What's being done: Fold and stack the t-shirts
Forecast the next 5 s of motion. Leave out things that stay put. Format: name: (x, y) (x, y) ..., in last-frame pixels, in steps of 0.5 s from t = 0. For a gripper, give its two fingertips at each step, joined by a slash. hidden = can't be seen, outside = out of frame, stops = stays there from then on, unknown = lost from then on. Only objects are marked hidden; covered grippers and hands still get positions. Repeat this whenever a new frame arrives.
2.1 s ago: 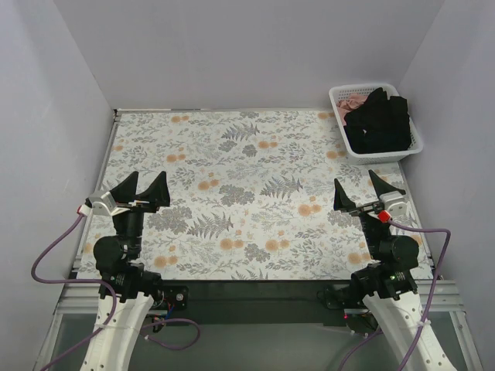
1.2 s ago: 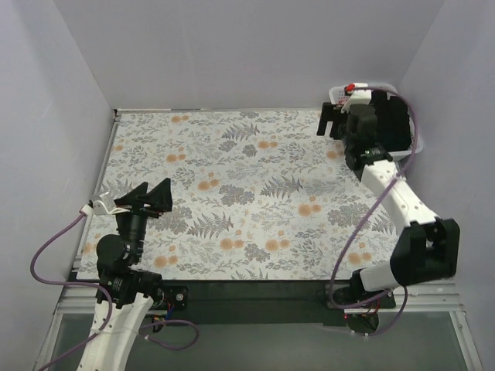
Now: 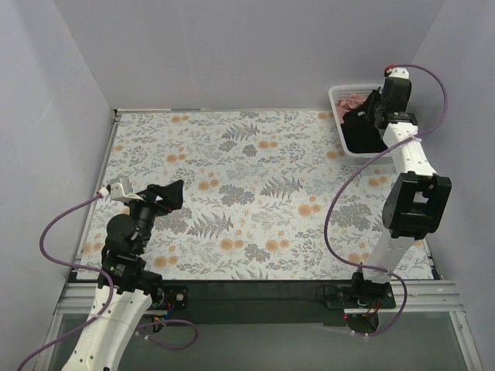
black t-shirt: (373, 124) (327, 118) (261, 184) (263, 185) (265, 184) (259, 184) (248, 183) (248, 182) (230, 177) (226, 166) (239, 181)
robot's left gripper: (171, 189)/(176, 174) (171, 189)/(176, 175) (170, 190)/(175, 175) (179, 192)/(184, 174) (225, 226)/(239, 206) (222, 218)/(223, 217) (166, 178)/(166, 178) (163, 190)/(163, 190) (160, 187)/(160, 187) (134, 122)/(134, 122) (138, 165)/(138, 165)
robot's right gripper: (376, 112)/(377, 112) (317, 76)/(317, 76) (190, 171)/(203, 158) (245, 170)/(266, 157) (287, 191)/(308, 188) (290, 192)/(310, 191) (297, 187)/(316, 188) (307, 174)/(325, 178) (322, 179)/(330, 182) (321, 146)/(321, 146) (343, 170)/(343, 170)

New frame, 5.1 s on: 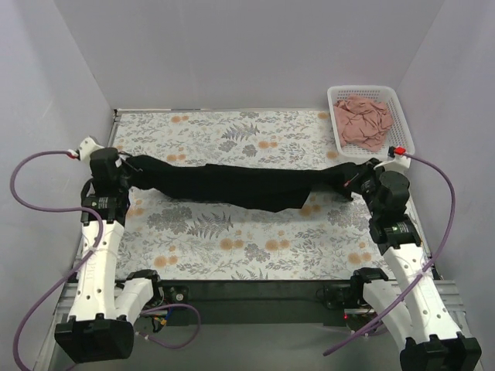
black t-shirt: (241, 183) (221, 167) (211, 156) (237, 171) (238, 171) (238, 170) (238, 170) (238, 167) (239, 156) stops
robot's left gripper: (134, 164)/(134, 164) (49, 84)/(49, 84) (109, 45)/(109, 45) (157, 103)/(165, 87) (149, 143)/(156, 120) (153, 207)/(159, 185) (150, 204)/(157, 182) (149, 204)/(156, 182) (155, 200)/(162, 178) (191, 204)/(199, 189) (202, 184)/(204, 180)
robot's right gripper: (349, 164)/(349, 164) (363, 127)/(363, 127) (340, 124)/(340, 124) (310, 130)/(328, 132) (252, 163)/(266, 152) (211, 250)/(212, 234) (198, 241)/(198, 228) (196, 230)/(196, 230) (214, 161)/(219, 157) (240, 169)/(252, 163) (266, 207)/(279, 202)

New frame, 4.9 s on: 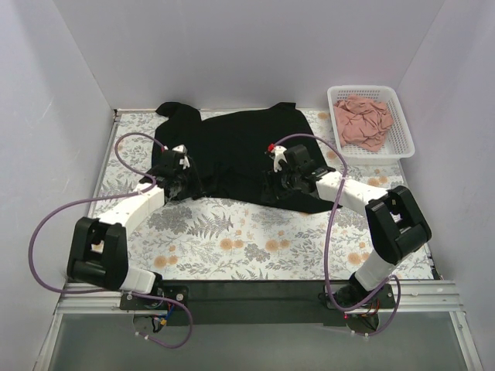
robot's left gripper: (203, 194)/(207, 187) (181, 166)/(182, 162) (173, 173)/(177, 155) (194, 205)/(198, 190) (196, 197)/(198, 183) (201, 194)/(203, 181) (200, 189)/(201, 177) (198, 195)/(197, 184) (198, 191)/(197, 183) stops
robot's right gripper: (261, 197)/(273, 192) (270, 204)/(283, 199) (276, 201)/(289, 196) (276, 202)/(289, 197) stops

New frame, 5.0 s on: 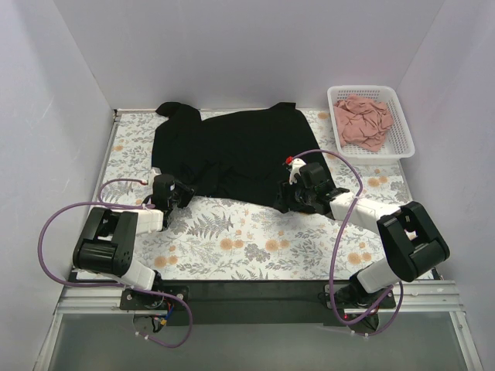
black t-shirt: (240, 156) (240, 156) (239, 158) (239, 161) (238, 164) (238, 165) (238, 165) (238, 165) (238, 166) (231, 153) (227, 153)
robot's left gripper: (197, 187)/(197, 185) (193, 176)/(193, 176) (179, 171)/(179, 171) (162, 171)/(162, 171) (160, 181)/(160, 181) (159, 186)/(159, 186) (157, 188)/(157, 188) (158, 189)/(158, 189) (159, 186)/(159, 186) (138, 146)/(138, 146) (121, 156)/(121, 156)
robot's right gripper: (274, 205)/(287, 200) (276, 203)/(290, 199) (310, 194)/(330, 194) (331, 203)/(347, 207) (333, 204)/(346, 208) (334, 204)/(347, 208) (334, 201)/(345, 204) (337, 203)/(343, 204) (337, 207)/(337, 207) (338, 171)/(338, 171) (341, 167)/(341, 167)

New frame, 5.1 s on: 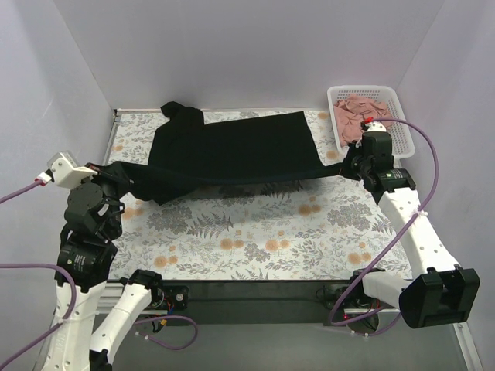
black t-shirt: (227, 154) (216, 143) (190, 179) (213, 198) (242, 206) (246, 200) (249, 194) (249, 196) (249, 198) (251, 202) (251, 202)
robot's left gripper: (122, 158)/(122, 158) (100, 123)/(100, 123) outside outside (174, 99)/(174, 99) (172, 112)/(172, 112) (174, 124)/(174, 124) (170, 131)/(170, 131) (167, 139)/(167, 139) (174, 175)/(174, 175) (174, 177)/(174, 177)
robot's right gripper: (342, 165)/(342, 165) (353, 123)/(353, 123) (429, 102)/(429, 102) (388, 82)/(388, 82) (331, 124)/(331, 124) (322, 125)/(322, 125) (328, 121)/(328, 121) (331, 122)/(331, 122) (332, 123)/(332, 123) (332, 128)/(332, 128) (334, 136)/(334, 136)

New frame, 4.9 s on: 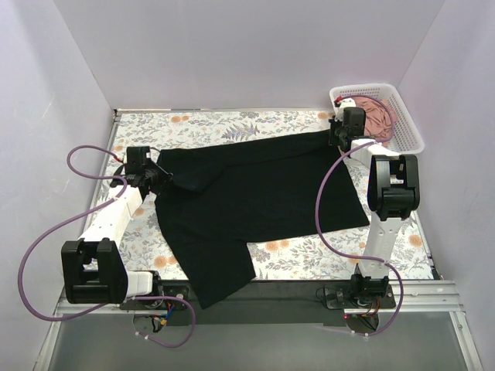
black t-shirt: (251, 202) (251, 202) (251, 202) (250, 203) (246, 211) stops
robot's left gripper: (174, 178)/(174, 178) (171, 178)/(171, 178) (168, 189)/(169, 175) (175, 199)/(175, 193) (161, 212)/(161, 207) (167, 202)/(171, 186) (203, 204)/(213, 197) (197, 204)/(205, 201) (192, 189)/(199, 186) (183, 176)/(192, 171) (184, 171)/(194, 163)
robot's right gripper: (334, 135)/(334, 135) (335, 138)/(337, 138) (314, 141)/(332, 141) (277, 190)/(290, 186) (271, 214)/(283, 208) (258, 202)/(269, 195) (262, 204)/(274, 197) (264, 206)/(275, 199) (264, 206)/(275, 198) (261, 206)/(271, 199) (238, 198)/(247, 189)

